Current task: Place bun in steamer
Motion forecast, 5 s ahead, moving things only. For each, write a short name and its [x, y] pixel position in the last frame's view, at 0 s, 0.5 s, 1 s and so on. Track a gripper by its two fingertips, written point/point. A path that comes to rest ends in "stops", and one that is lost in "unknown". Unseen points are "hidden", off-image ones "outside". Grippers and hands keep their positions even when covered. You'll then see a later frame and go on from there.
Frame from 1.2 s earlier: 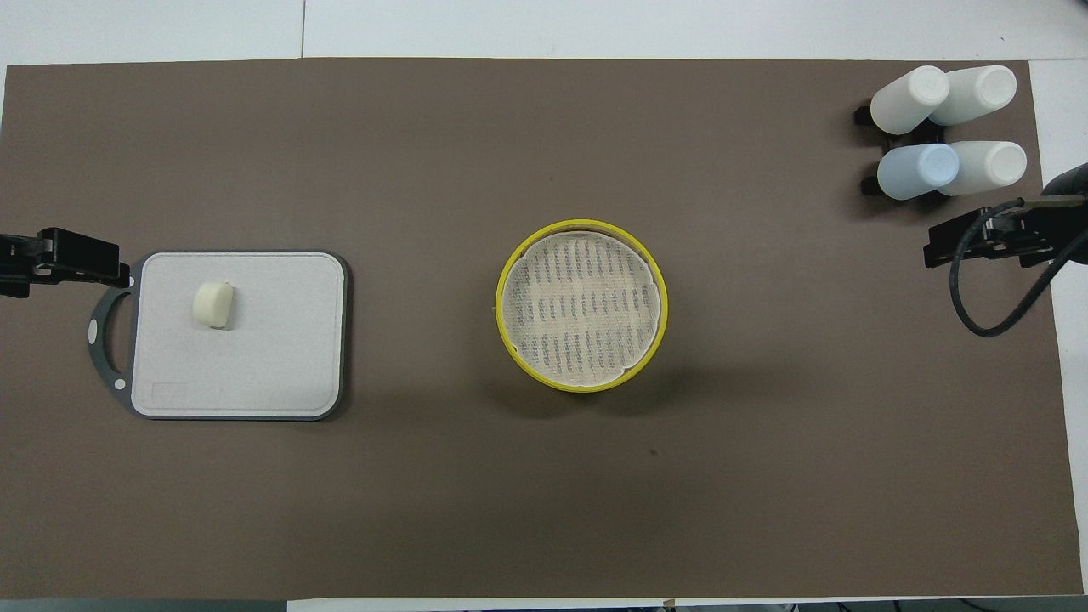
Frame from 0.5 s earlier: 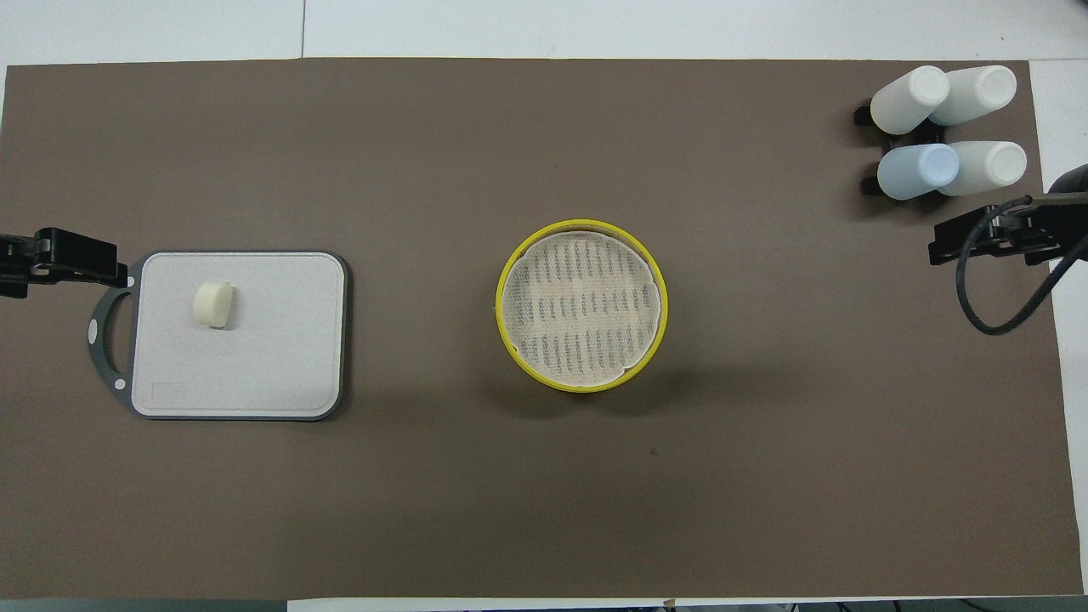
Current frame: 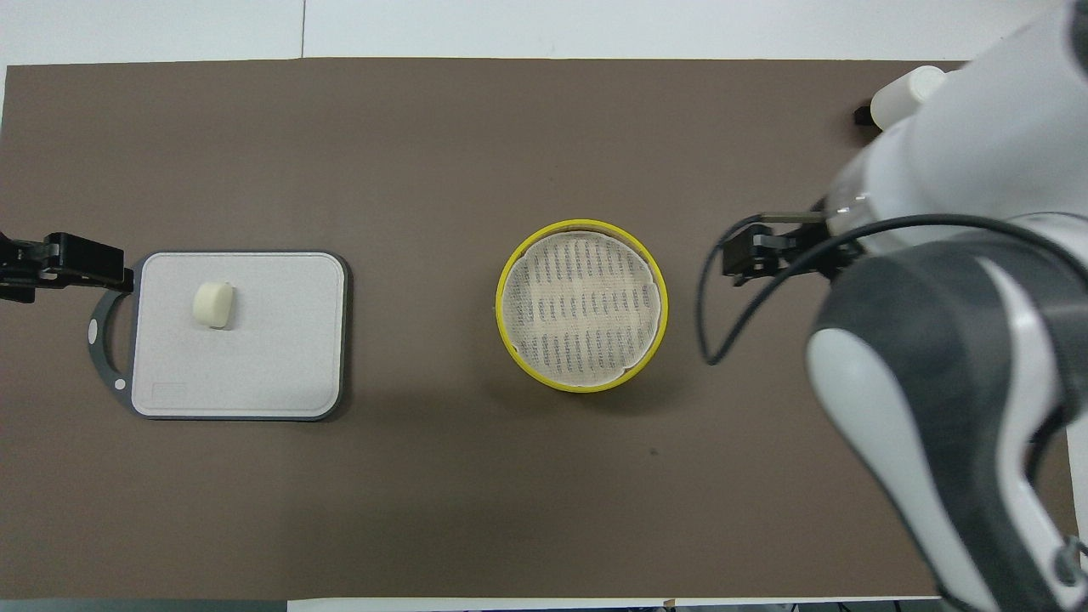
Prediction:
small white bun: [212, 304] [212, 304] [212, 304] [212, 304] [210, 300] [216, 283] [243, 270] hidden hidden hidden [559, 318]
yellow-rimmed woven steamer lid: [581, 304] [581, 304] [581, 304] [581, 304] [582, 304] [614, 289] [775, 253] [1042, 251] [1003, 262] [975, 261] [863, 265]
robot's left gripper: [128, 283]/[34, 294] [184, 306]/[111, 307] [228, 310]/[166, 306] [236, 309]/[186, 305] [217, 305]/[209, 304] [220, 274]/[214, 274] [348, 262]/[338, 264] [541, 309]/[531, 312] [573, 314]/[551, 321] [588, 306]/[531, 326] [494, 276]/[425, 300]
robot's right gripper: [735, 284]/[650, 280] [594, 280]/[520, 277] [535, 305]/[468, 300] [537, 319]/[474, 315] [513, 319]/[498, 319] [521, 309]/[515, 310] [793, 249]/[785, 251] [981, 280]/[975, 283] [941, 294]/[935, 297] [935, 293]/[928, 296] [793, 289]/[786, 291]

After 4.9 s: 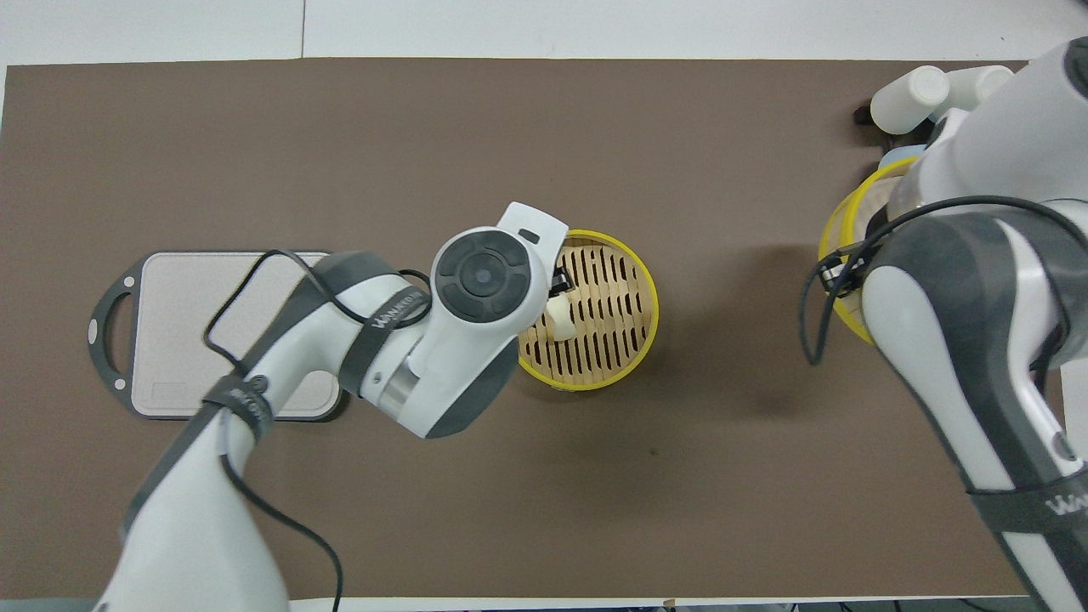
yellow-rimmed woven steamer lid: [918, 258] [712, 282] [594, 303] [580, 306] stops
robot's left gripper: [543, 288]/[481, 311] [309, 259]/[228, 285] [177, 282]/[87, 297] [172, 299]/[83, 310] [162, 303]/[70, 312] [159, 302]/[66, 311] [156, 301]/[63, 307] [155, 297]/[61, 301] [154, 293]/[61, 297] stops
robot's right gripper: [844, 287]/[837, 289] [620, 295]/[612, 296] [502, 307]/[495, 307] [503, 304]/[497, 304] [515, 298]/[485, 297] [627, 245]/[555, 237] [939, 229]/[851, 237] [1025, 261]/[939, 272] [1005, 262]/[915, 271] [1003, 253]/[914, 261] [1007, 250]/[917, 257]

